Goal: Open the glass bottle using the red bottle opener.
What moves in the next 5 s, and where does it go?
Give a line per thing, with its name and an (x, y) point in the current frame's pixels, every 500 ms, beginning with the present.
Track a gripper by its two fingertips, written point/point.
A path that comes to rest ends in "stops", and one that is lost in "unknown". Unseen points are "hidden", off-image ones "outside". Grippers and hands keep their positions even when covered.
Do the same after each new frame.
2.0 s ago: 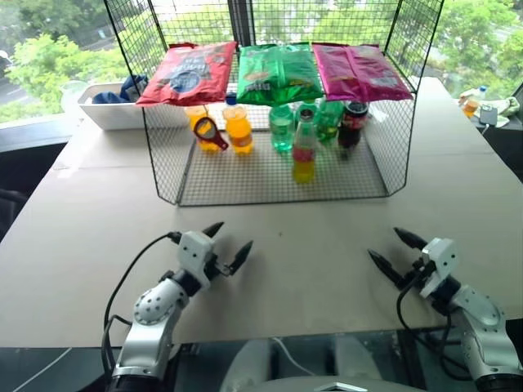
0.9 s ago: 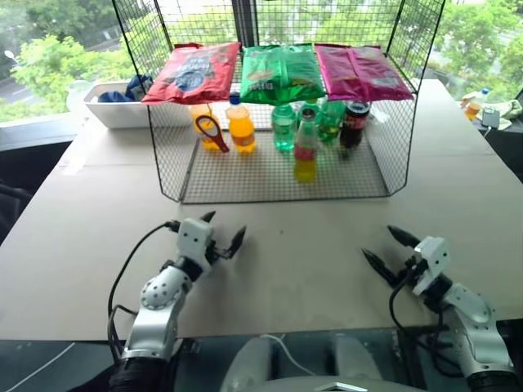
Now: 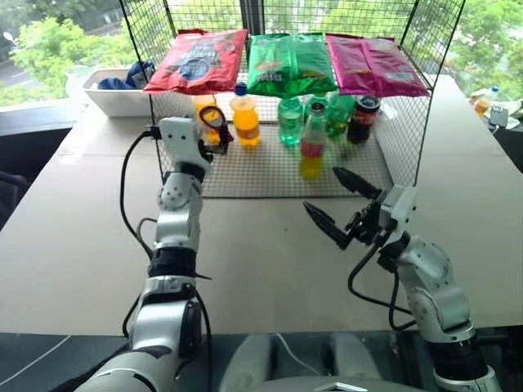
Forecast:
red bottle opener: (215, 122) (212, 123) (210, 121) (209, 116) (215, 120) (247, 157) (279, 194) (300, 223) (301, 228) (328, 212) (375, 181)
left gripper: (188, 119)/(225, 121) (196, 117)/(222, 119) (203, 114)/(215, 116) (206, 111)/(214, 115) (213, 114)/(221, 118) (246, 152)/(253, 156) (279, 190)/(285, 194) (301, 219)/(306, 223) (305, 221)/(310, 226) (297, 192)/(310, 202) (291, 149)/(314, 164)
right gripper: (303, 202)/(333, 167) (305, 199)/(334, 166) (303, 198)/(334, 165) (303, 196)/(334, 163) (300, 200)/(330, 169) (290, 226)/(314, 199) (279, 252)/(299, 229) (275, 265)/(289, 248) (284, 259)/(288, 253) (311, 238)/(314, 234) (355, 200)/(360, 197)

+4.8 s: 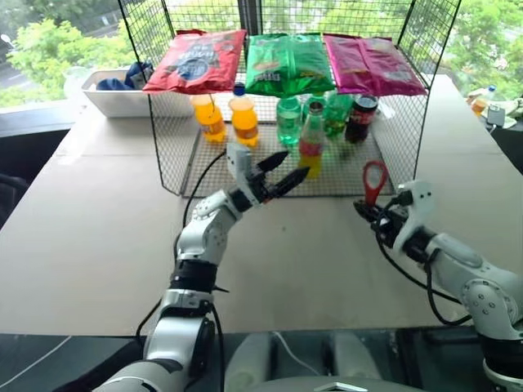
red bottle opener: (373, 185) (378, 175) (387, 165) (397, 164) (405, 151) (406, 149) (411, 146) (412, 141) (413, 139) (410, 139) (406, 139)
glass bottle of orange soda: (311, 143) (311, 143) (311, 143) (313, 142) (310, 140) (303, 145) (284, 181) (272, 197) (275, 203) stops
red metal bottle cap: (316, 107) (316, 107) (316, 107) (318, 106) (313, 103) (303, 106) (278, 141) (268, 163) (274, 171) stops
left gripper: (288, 151)/(310, 167) (296, 145)/(321, 159) (303, 140)/(330, 151) (307, 138)/(329, 146) (305, 136)/(328, 143) (304, 140)/(324, 153) (284, 175)/(309, 194) (273, 185)/(297, 207) (275, 175)/(301, 203) (274, 168)/(303, 198) (273, 167)/(301, 195)
right gripper: (353, 204)/(358, 201) (358, 193)/(363, 190) (365, 183)/(371, 180) (375, 183)/(381, 180) (383, 170)/(389, 167) (385, 167)/(391, 165) (390, 163)/(395, 161) (389, 158)/(395, 156) (389, 156)/(395, 154) (387, 156)/(393, 154) (384, 156)/(389, 154)

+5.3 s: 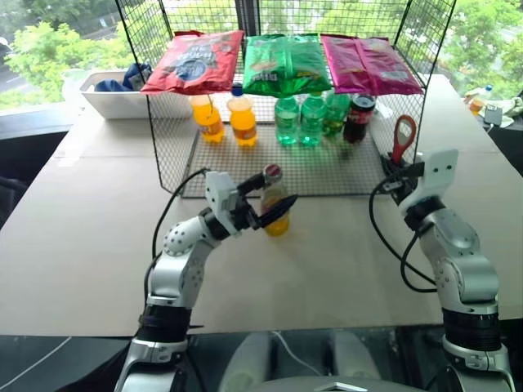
red bottle opener: (403, 139) (403, 139) (399, 140) (388, 143) (379, 144) (375, 142) (374, 143) (375, 145) (370, 147) (349, 152) (320, 160)
red metal bottle cap: (273, 171) (273, 171) (275, 172) (276, 173) (277, 173) (277, 173) (276, 171) (275, 171) (278, 170) (282, 169) (285, 168)
left gripper: (273, 172)/(297, 195) (273, 176)/(296, 194) (275, 176)/(296, 194) (276, 177)/(297, 195) (276, 175)/(299, 197) (276, 171)/(300, 197) (274, 167)/(301, 194) (275, 168)/(300, 191) (276, 168)/(296, 185) (277, 167)/(293, 181) (278, 168)/(293, 181)
right gripper: (381, 156)/(387, 154) (381, 156)/(387, 154) (378, 157)/(384, 155) (369, 160)/(374, 157) (361, 160)/(367, 158) (358, 159)/(364, 156) (357, 159)/(363, 156) (358, 161)/(363, 159) (354, 164)/(360, 161) (338, 168)/(345, 163) (318, 173)/(325, 167)

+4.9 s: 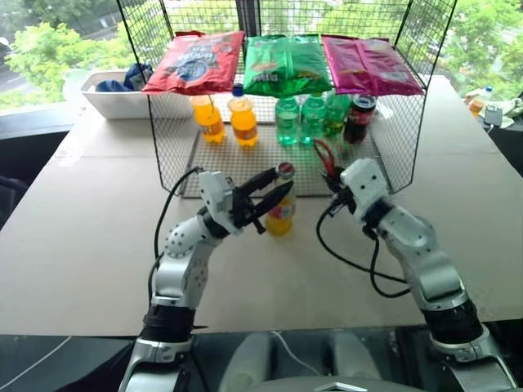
red bottle opener: (326, 158) (297, 169) (296, 167) (293, 167) (290, 169) (290, 170) (293, 167) (296, 163) (299, 158) (303, 153) (302, 157)
right gripper: (321, 173)/(328, 167) (306, 173)/(311, 169) (305, 164)/(310, 158) (300, 162)/(305, 156) (297, 160)/(302, 154) (296, 163)/(301, 157) (298, 155)/(303, 149) (302, 147)/(307, 141) (307, 142)/(311, 136) (311, 136)/(315, 130) (309, 143)/(313, 136)

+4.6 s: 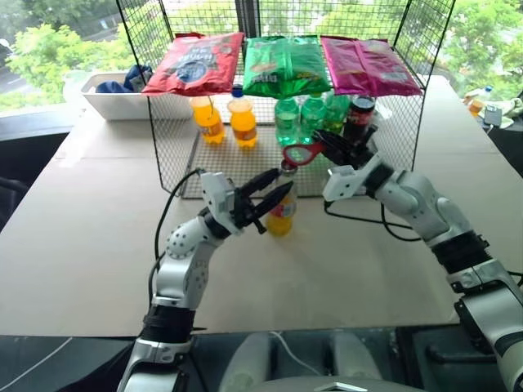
red bottle opener: (303, 153) (301, 158) (300, 163) (305, 156) (310, 150) (315, 145) (319, 146) (316, 171) (313, 155) stops
right gripper: (311, 136)/(315, 130) (308, 145)/(313, 138) (305, 152)/(310, 146) (312, 147)/(317, 141) (319, 141)/(324, 135) (325, 137)/(330, 131) (328, 137)/(334, 131) (323, 163)/(328, 157) (320, 148)/(324, 141) stops

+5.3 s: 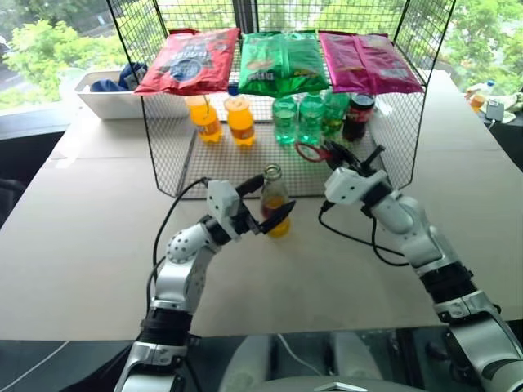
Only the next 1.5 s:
red bottle opener: (315, 153) (321, 156) (324, 184) (311, 206)
left gripper: (269, 174)/(296, 201) (269, 177)/(296, 204) (266, 198)/(291, 225) (246, 214)/(268, 242)
right gripper: (320, 146)/(325, 140) (326, 152)/(331, 146) (327, 190)/(332, 185) (340, 231)/(362, 207)

